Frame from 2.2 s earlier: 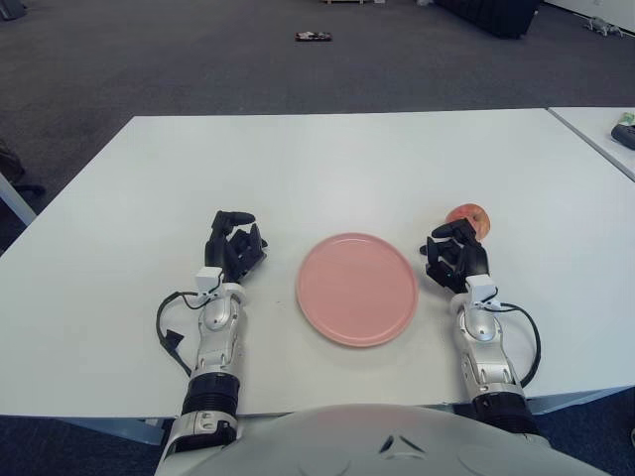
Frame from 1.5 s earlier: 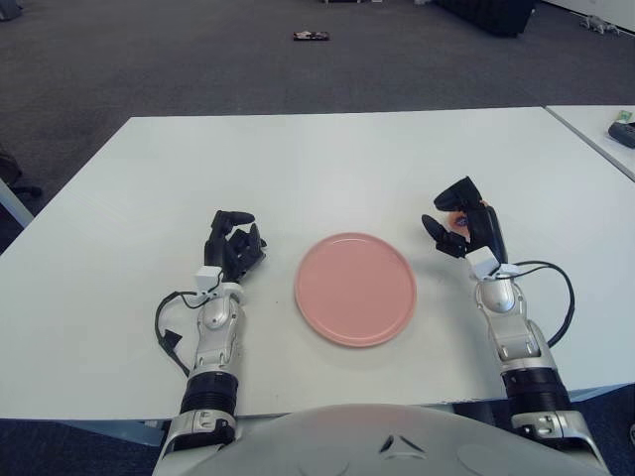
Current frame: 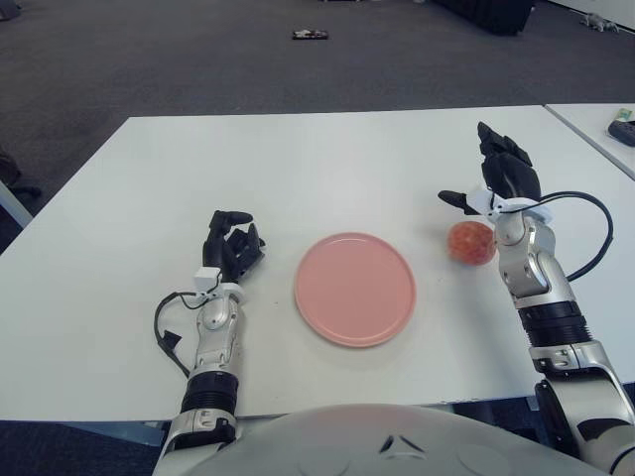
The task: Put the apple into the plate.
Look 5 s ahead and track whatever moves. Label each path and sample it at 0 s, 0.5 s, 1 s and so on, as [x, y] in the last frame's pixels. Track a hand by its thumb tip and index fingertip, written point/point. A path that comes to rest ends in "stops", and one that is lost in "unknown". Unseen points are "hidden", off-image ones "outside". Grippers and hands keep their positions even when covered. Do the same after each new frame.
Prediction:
red apple: [471, 243] [477, 244] [482, 243] [476, 245] [472, 241] [471, 234] [468, 229] [466, 226] [467, 229] [470, 241] [469, 249]
right robot hand: [439, 194]/[480, 123] [453, 205]/[499, 139] [446, 234]/[487, 167] [437, 246]/[472, 176] [434, 254]/[465, 192] [433, 244]/[464, 186] [427, 234]/[458, 178] [424, 233]/[451, 181] [429, 242]/[446, 196] [443, 260]/[456, 217] [439, 262]/[451, 226]

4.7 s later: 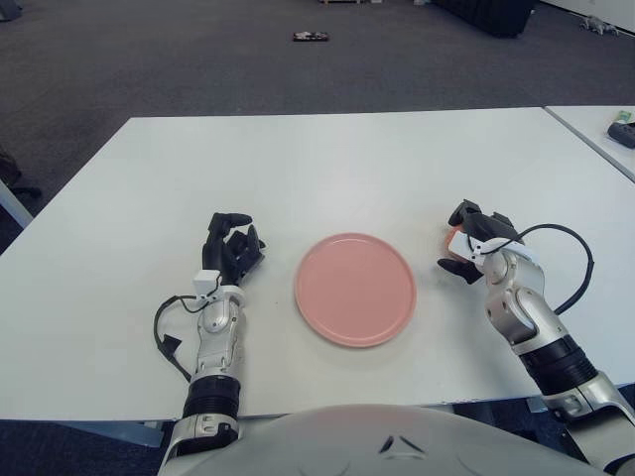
red apple: [467, 245] [470, 251] [465, 239] [467, 234] [463, 227] [452, 217] [442, 206] [403, 218] [381, 236] [377, 253] [372, 270]
right robot hand: [438, 262]/[449, 222] [440, 262]/[452, 229] [439, 247]/[451, 213] [440, 243]/[453, 208] [438, 238]/[450, 200] [429, 230]/[440, 188] [420, 223]/[430, 177] [390, 243]/[382, 192] [374, 265]/[354, 215] [373, 284]/[347, 238] [371, 303]/[339, 262]

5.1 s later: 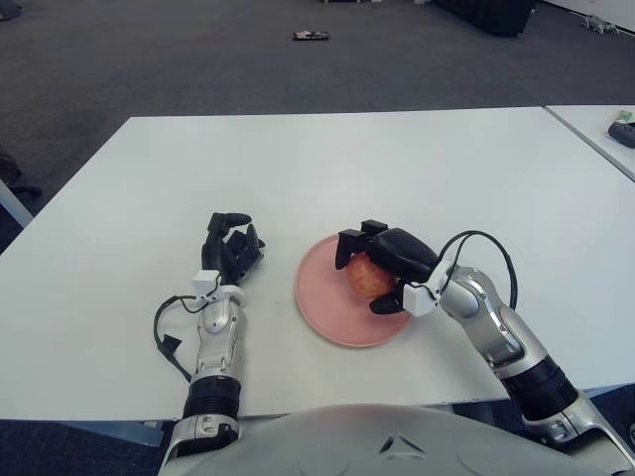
red apple: [371, 274] [364, 269] [358, 261] [365, 269] [350, 274] [351, 277] [352, 277] [347, 277] stops
right robot hand: [371, 306]/[337, 267] [363, 309]/[328, 246] [356, 307]/[324, 220] [355, 302]/[329, 210] [351, 275]/[348, 180] [380, 231]/[393, 154] [427, 207]/[439, 159] [473, 206]/[474, 185] [448, 220]/[454, 204] [427, 233]/[436, 221] [422, 244]/[430, 231]

